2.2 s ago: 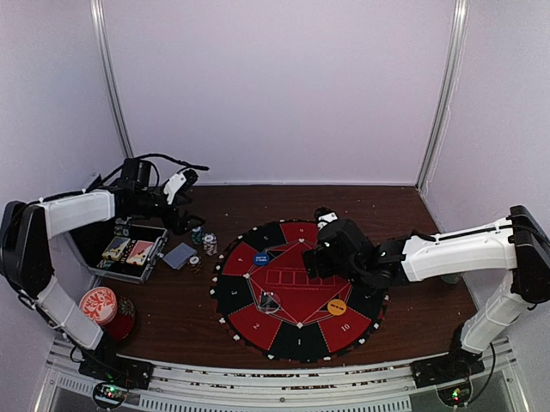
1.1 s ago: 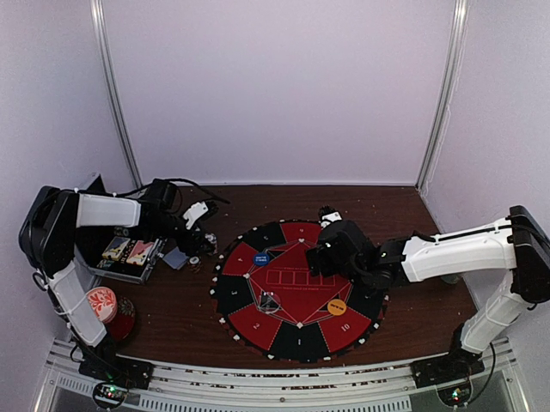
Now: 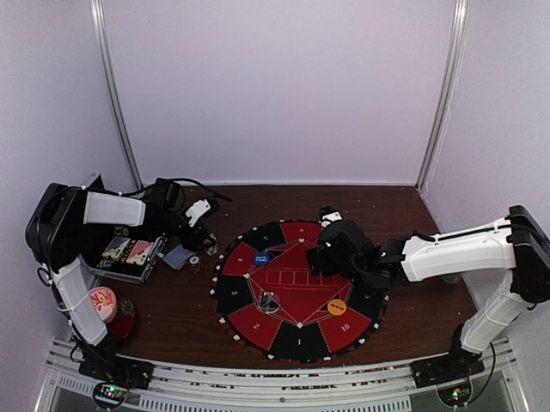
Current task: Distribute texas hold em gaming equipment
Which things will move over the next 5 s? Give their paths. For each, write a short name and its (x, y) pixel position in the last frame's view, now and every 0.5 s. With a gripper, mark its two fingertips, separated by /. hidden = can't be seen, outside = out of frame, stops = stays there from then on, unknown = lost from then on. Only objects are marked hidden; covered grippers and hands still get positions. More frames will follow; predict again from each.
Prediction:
blue and white poker chip stack: (210, 239) (210, 239) (210, 239) (210, 239) (209, 238) (210, 236) (216, 248) (226, 270) (231, 285) (235, 291) (240, 284)
left gripper: (200, 249)/(214, 240) (202, 248)/(214, 240) (204, 247)/(213, 239) (205, 247)/(213, 238) (205, 244)/(212, 236) (205, 242)/(212, 234) (212, 255)/(220, 245) (221, 277)/(230, 267) (227, 292)/(236, 281) (230, 297)/(239, 286) (235, 291)/(244, 280)

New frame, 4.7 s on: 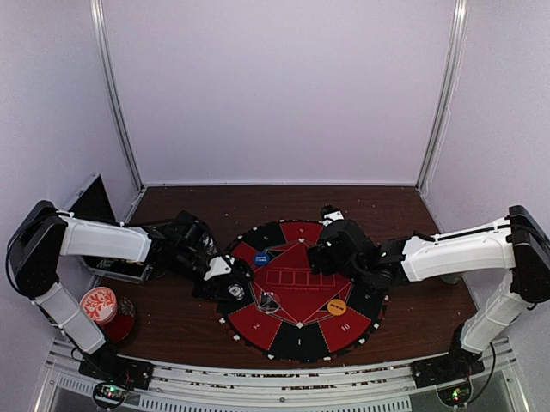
blue and white poker chip stack: (235, 291) (243, 278) (243, 277) (242, 278) stops
left gripper: (231, 298)/(240, 287) (239, 285)/(247, 274) (239, 283)/(247, 272) (238, 285)/(247, 274) (237, 287)/(247, 274) (218, 281)/(233, 270) (205, 267)/(223, 257) (200, 256)/(220, 246) (202, 252)/(218, 242) stops

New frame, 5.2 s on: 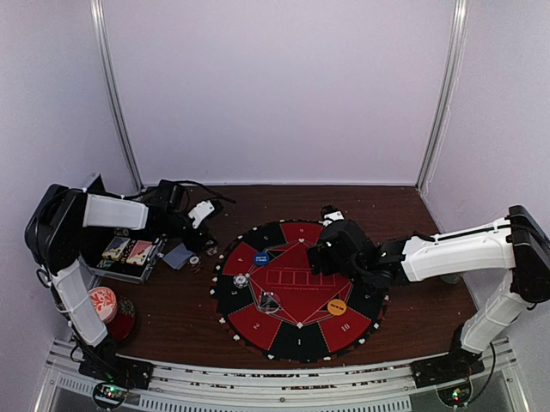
blue and white poker chip stack: (211, 244) (211, 244) (211, 244) (211, 244) (211, 244) (211, 244) (211, 240) (218, 228) (250, 217) (276, 233) (278, 239)
left gripper: (202, 251)/(215, 239) (204, 253)/(217, 243) (205, 253)/(217, 243) (206, 252)/(216, 243) (206, 251)/(215, 241) (206, 250)/(214, 240) (207, 246)/(215, 236) (212, 235)/(221, 225) (243, 224)/(254, 213) (270, 240)/(280, 229) (272, 246)/(283, 236)

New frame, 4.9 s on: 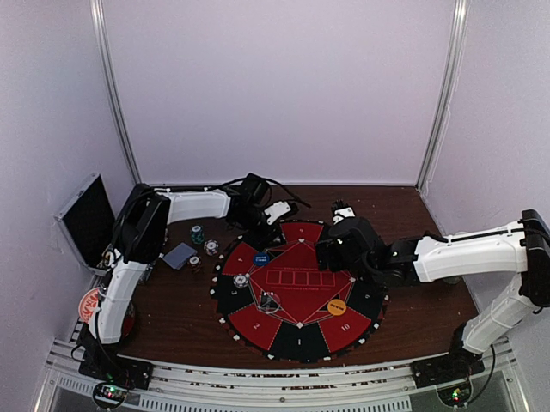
left gripper: (272, 245)/(282, 235) (272, 247)/(285, 238) (268, 241)/(285, 231) (233, 221)/(251, 212) (214, 252)/(231, 243) (209, 253)/(225, 245) (207, 252)/(222, 244) (206, 253)/(220, 244) stops

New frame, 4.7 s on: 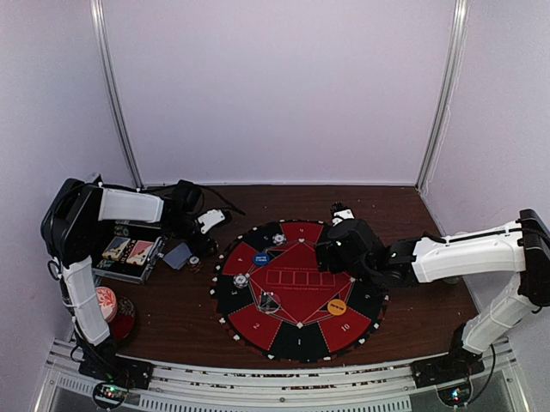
blue and white poker chip stack: (211, 246) (211, 246) (211, 246) (211, 245) (212, 241) (217, 236) (239, 234) (277, 232) (311, 235) (325, 236) (327, 236)
left gripper: (207, 253)/(217, 245) (207, 253)/(216, 244) (207, 253)/(215, 244) (207, 252)/(214, 243) (207, 248)/(214, 238) (211, 243)/(219, 232) (234, 241)/(242, 230) (272, 239)/(279, 228) (306, 243)/(314, 231) (320, 243)/(328, 232) (321, 244)/(330, 233)
right gripper: (321, 272)/(334, 273) (321, 272)/(334, 273) (321, 272)/(334, 273) (321, 272)/(334, 273) (321, 272)/(334, 273) (322, 270)/(335, 271) (325, 267)/(338, 269) (335, 260)/(346, 264) (344, 247)/(356, 255) (352, 239)/(365, 249) (355, 237)/(368, 249)

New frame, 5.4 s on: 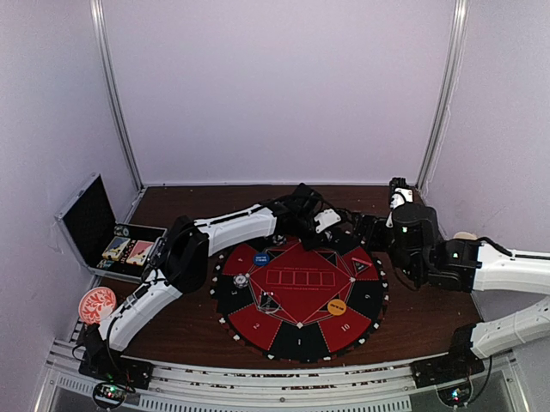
left gripper: (320, 245)/(329, 234) (319, 247)/(331, 236) (315, 253)/(332, 242) (302, 255)/(323, 245) (253, 236)/(275, 224) (202, 234)/(220, 224) (196, 238)/(212, 228) (194, 241)/(207, 231) stops
right gripper: (356, 238)/(369, 250) (356, 237)/(369, 249) (357, 236)/(370, 249) (356, 238)/(369, 250) (345, 252)/(359, 259) (340, 258)/(355, 263) stops

